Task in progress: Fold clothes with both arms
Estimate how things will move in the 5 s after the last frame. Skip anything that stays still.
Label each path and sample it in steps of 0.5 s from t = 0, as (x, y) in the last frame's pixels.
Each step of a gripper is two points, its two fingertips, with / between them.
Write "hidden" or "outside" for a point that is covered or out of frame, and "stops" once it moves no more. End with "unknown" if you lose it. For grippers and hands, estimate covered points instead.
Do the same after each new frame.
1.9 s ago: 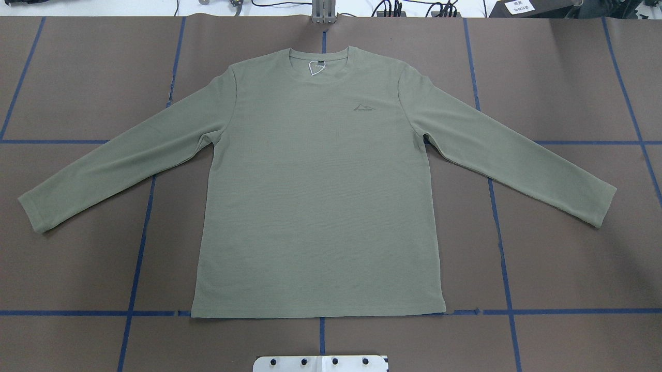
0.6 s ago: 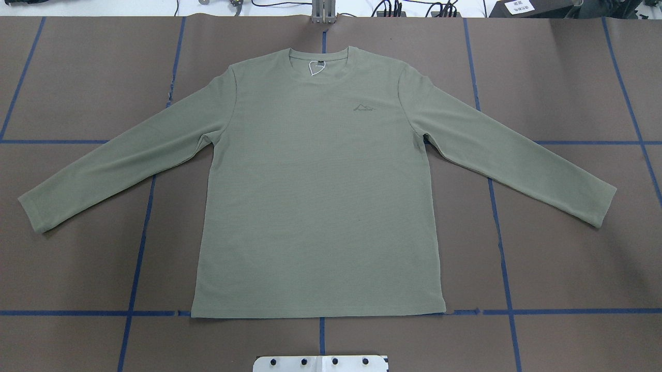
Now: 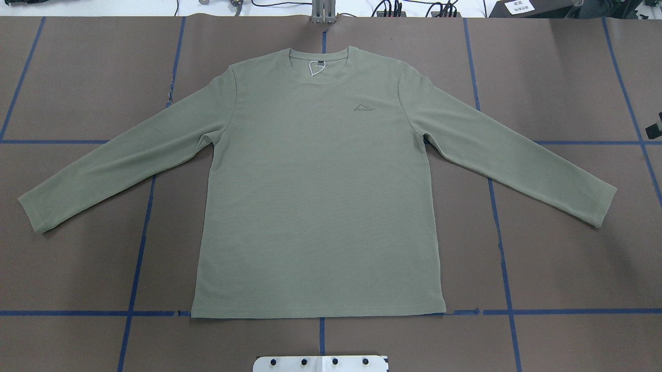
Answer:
robot's right gripper: (649, 135)/outside (617, 148)/(653, 150) (609, 173)/(643, 177) (604, 189)/(635, 194) (604, 194)/(626, 197) (599, 186)/(619, 189) (599, 185)/(620, 189) (602, 187)/(619, 190) (605, 189)/(615, 191) (608, 189)/(609, 189) (573, 169)/(574, 170)

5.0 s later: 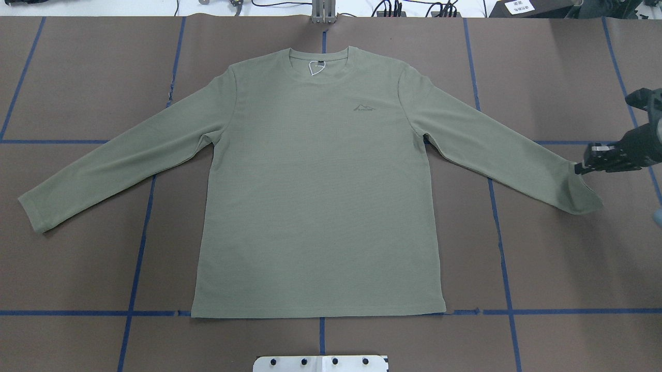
green long-sleeve shirt: (317, 180) (304, 180) (299, 181) (294, 182) stops
robot's left gripper: outside outside outside outside outside outside/(28, 107) outside/(30, 129) outside/(27, 160) (2, 184)/(27, 186) (9, 190)/(32, 193) (17, 198)/(38, 201)
robot's right gripper: (574, 170)/(575, 170) (446, 135)/(447, 135) (314, 58)/(315, 58) (250, 65)/(251, 66) (222, 72)/(236, 82) (210, 60)/(247, 85) (297, 57)/(330, 84) (413, 61)/(442, 91) (445, 70)/(474, 98) stops

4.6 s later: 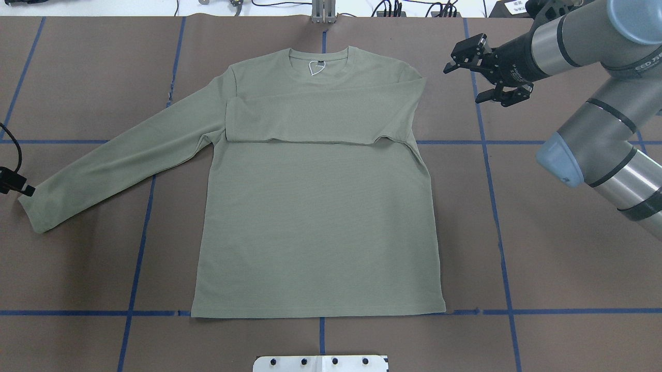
green long-sleeve shirt: (293, 182) (293, 182) (294, 182) (296, 182) (304, 183) (310, 184) (315, 185) stops
robot's left gripper: (10, 191)/(33, 194) (17, 199)/(38, 202) (31, 204)/(35, 205) (51, 201)/(52, 201) (114, 150)/(114, 150) (217, 103)/(218, 103) (353, 72)/(354, 72) (395, 85)/(396, 84) (400, 95)/(420, 83) (362, 116)/(392, 96) (311, 134)/(339, 114)
robot's right gripper: (446, 71)/(475, 98) (446, 71)/(475, 98) (447, 71)/(476, 98) (452, 74)/(481, 102) (475, 74)/(504, 101) (525, 80)/(555, 103) (565, 97)/(595, 116) (576, 106)/(607, 124) (574, 105)/(605, 123) (537, 119)/(568, 137) (463, 164)/(495, 185)

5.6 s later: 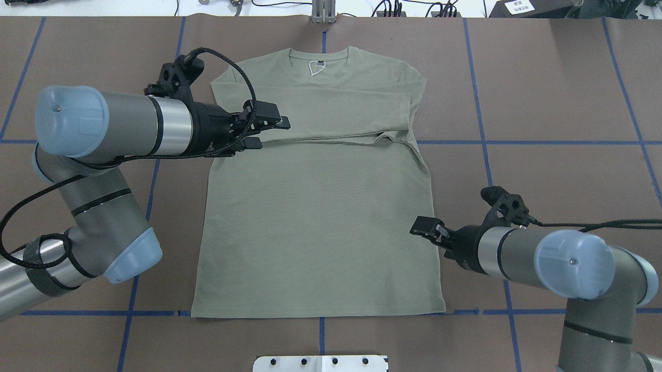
robot's left gripper: (261, 142)/(287, 124) (235, 157)/(260, 139) (216, 166)/(241, 148) (214, 167)/(240, 148) (215, 167)/(241, 149) (216, 168)/(242, 149) (217, 169)/(242, 151) (218, 228)/(244, 208) (208, 300)/(238, 282) (192, 323)/(224, 307) (190, 322)/(218, 309)
robot's right gripper: (413, 230)/(445, 252) (404, 281)/(437, 303) (410, 286)/(442, 307) (415, 289)/(445, 308) (420, 290)/(449, 308) (428, 293)/(447, 305) (435, 300)/(436, 301) (432, 295)/(433, 295) stops

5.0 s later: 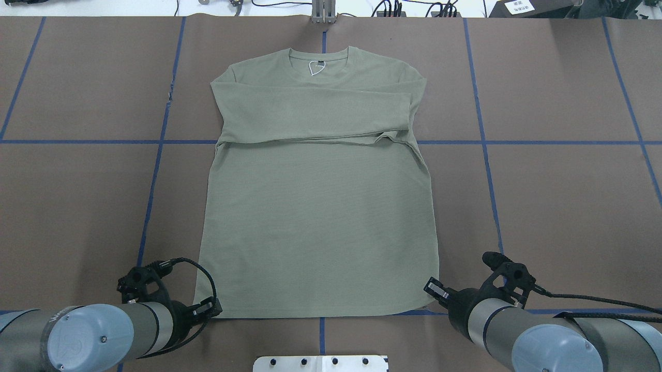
green long-sleeve shirt: (319, 186) (319, 186) (318, 188) (317, 190) (316, 194) (318, 209) (321, 192) (318, 156) (318, 141) stops
robot's left gripper: (190, 322)/(218, 309) (191, 322)/(214, 310) (200, 317)/(205, 314) (210, 315)/(210, 315) (183, 329)/(183, 329) (182, 327)/(183, 327) (213, 248)/(214, 248) (212, 147)/(212, 147) (207, 91)/(207, 90) (214, 76)/(214, 76) (209, 75)/(219, 71)
robot's right gripper: (433, 289)/(434, 290) (433, 288)/(434, 290) (433, 287)/(434, 288) (432, 285)/(433, 286) (435, 298)/(436, 299) (453, 323)/(455, 324) (448, 258)/(449, 260) (429, 149)/(430, 150) (426, 91)/(427, 92) (420, 79)/(421, 79) (412, 67)/(424, 74)

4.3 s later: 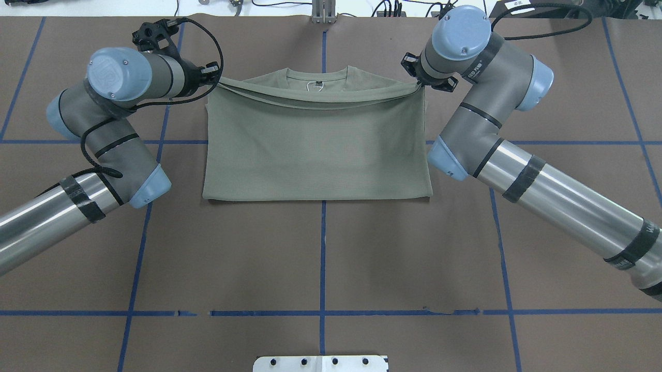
green long-sleeve shirt: (318, 137) (318, 137) (318, 137) (318, 136) (318, 136) (318, 136) (318, 136) (318, 136) (318, 136) (318, 137) (340, 163)
robot's left gripper: (212, 80)/(212, 80) (214, 75)/(215, 74) (208, 72)/(221, 67) (206, 72)/(219, 67) (207, 70)/(221, 65) (208, 70)/(221, 65) (208, 70)/(221, 64) (208, 68)/(222, 62) (208, 67)/(222, 62) (209, 65)/(223, 60) (212, 61)/(225, 55)
robot's right gripper: (420, 82)/(422, 82) (419, 76)/(421, 77) (398, 57)/(424, 75) (406, 106)/(434, 134) (413, 152)/(438, 180) (413, 170)/(437, 196) (417, 175)/(436, 195) (418, 177)/(436, 196) (422, 183)/(430, 192) (428, 188)/(429, 189) (452, 221)/(453, 222)

